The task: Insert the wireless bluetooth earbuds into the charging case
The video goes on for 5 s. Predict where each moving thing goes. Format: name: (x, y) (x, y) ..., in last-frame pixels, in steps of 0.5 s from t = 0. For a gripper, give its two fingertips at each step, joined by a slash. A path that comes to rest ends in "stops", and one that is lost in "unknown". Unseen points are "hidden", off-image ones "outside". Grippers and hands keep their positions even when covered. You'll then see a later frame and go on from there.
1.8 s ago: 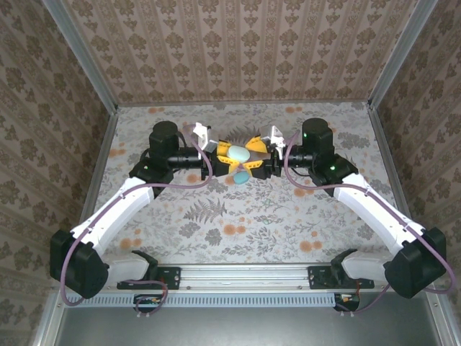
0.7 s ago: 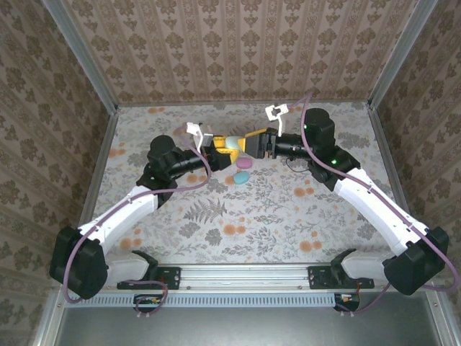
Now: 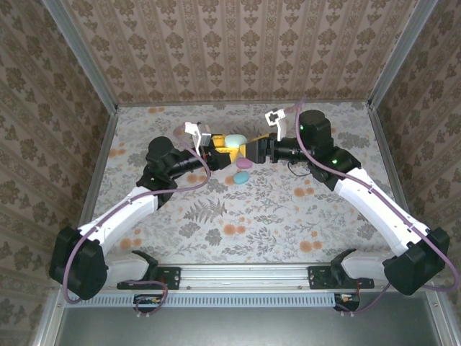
mint green charging case: (236, 142) (235, 142) (236, 141) (233, 142) (227, 141) (222, 139) stops
mint green earbud: (272, 208) (272, 208) (272, 208) (272, 208) (272, 208) (272, 207) (270, 206) (268, 201) (266, 199) (267, 200) (270, 203)
robot's left gripper: (235, 142)/(238, 149) (235, 143)/(238, 150) (237, 146)/(239, 153) (233, 145)/(237, 153) (224, 145)/(229, 151) (220, 143)/(225, 150) stops
robot's right gripper: (241, 148)/(250, 143) (242, 142)/(252, 138) (242, 132)/(254, 129) (276, 126)/(285, 127) (273, 182)/(282, 185) (265, 201)/(275, 204) (259, 199)/(268, 201) (256, 198)/(267, 200) (249, 194)/(259, 194) (253, 196)/(262, 196) (257, 198)/(266, 198)

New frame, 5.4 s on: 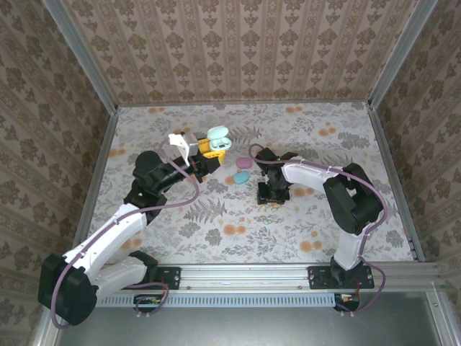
mint green earbud: (273, 208) (273, 208) (273, 208) (273, 209) (273, 210) (273, 210) (272, 214) (273, 217) stops
robot's right gripper: (263, 204)/(272, 204) (256, 207)/(265, 206) (263, 201)/(272, 201) (262, 204)/(272, 204) (258, 211)/(267, 210) (264, 204)/(273, 204) (258, 213)/(267, 212) (257, 216)/(265, 215) (265, 216)/(271, 215) (283, 212)/(287, 213) (266, 205)/(273, 205)

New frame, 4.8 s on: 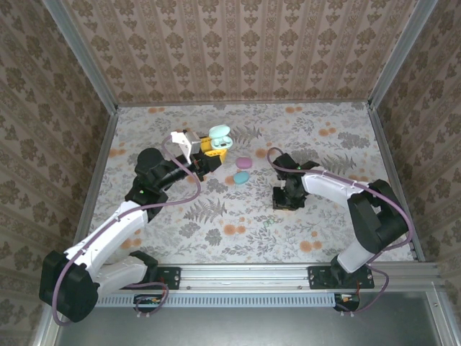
robot's right gripper: (277, 208)/(282, 209) (268, 214)/(275, 213) (277, 218)/(283, 217) (285, 228)/(291, 227) (271, 220)/(280, 219) (273, 225)/(281, 224) (284, 227)/(289, 226) (270, 211)/(276, 213) (271, 203)/(275, 207) (289, 204)/(294, 210) (280, 197)/(290, 202)

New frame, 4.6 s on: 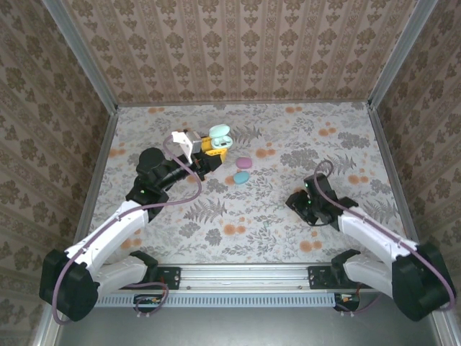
robot's right gripper: (289, 203)/(295, 209) (278, 197)/(287, 201) (268, 203)/(277, 204) (264, 207)/(272, 207) (266, 201)/(274, 201) (270, 210)/(277, 209) (273, 217)/(281, 217) (279, 216)/(288, 218) (278, 220)/(287, 224) (271, 210)/(278, 213) (270, 211)/(278, 213)

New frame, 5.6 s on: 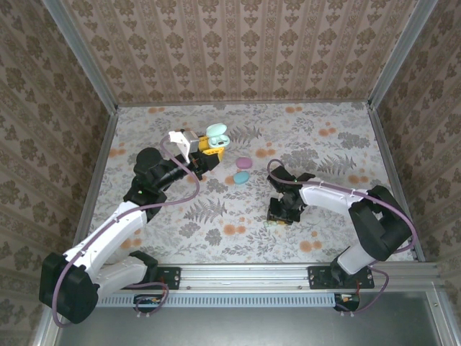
robot's right gripper: (271, 221)/(279, 222) (272, 224)/(280, 226) (270, 216)/(279, 213) (271, 223)/(277, 218) (271, 227)/(276, 222) (272, 228)/(276, 224) (272, 228)/(277, 223) (274, 227)/(278, 222) (275, 225)/(279, 222) (275, 208)/(279, 206) (258, 162)/(262, 162)

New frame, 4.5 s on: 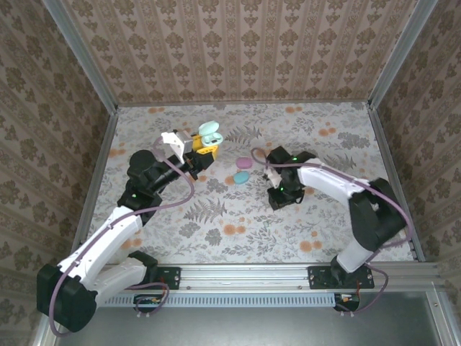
mint green charging case: (210, 135) (222, 143) (230, 148) (231, 149) (231, 149) (231, 148) (228, 146) (220, 140) (216, 139) stops
mint green earbud: hidden hidden (240, 149) (237, 149) (235, 152) (235, 152) (233, 151) (225, 145) (222, 143) stops
robot's left gripper: (210, 139)/(216, 145) (223, 146)/(227, 153) (229, 152)/(233, 160) (231, 152)/(234, 160) (230, 152)/(234, 160) (230, 152)/(234, 160) (227, 150)/(231, 157) (217, 143)/(223, 151) stops
robot's right gripper: (275, 207)/(279, 206) (258, 161)/(262, 161) (240, 143)/(243, 143) (238, 144)/(241, 144) (237, 147)/(241, 147) (237, 148)/(242, 148) (253, 153)/(259, 153) (267, 205)/(275, 204) (263, 224)/(271, 221) stops

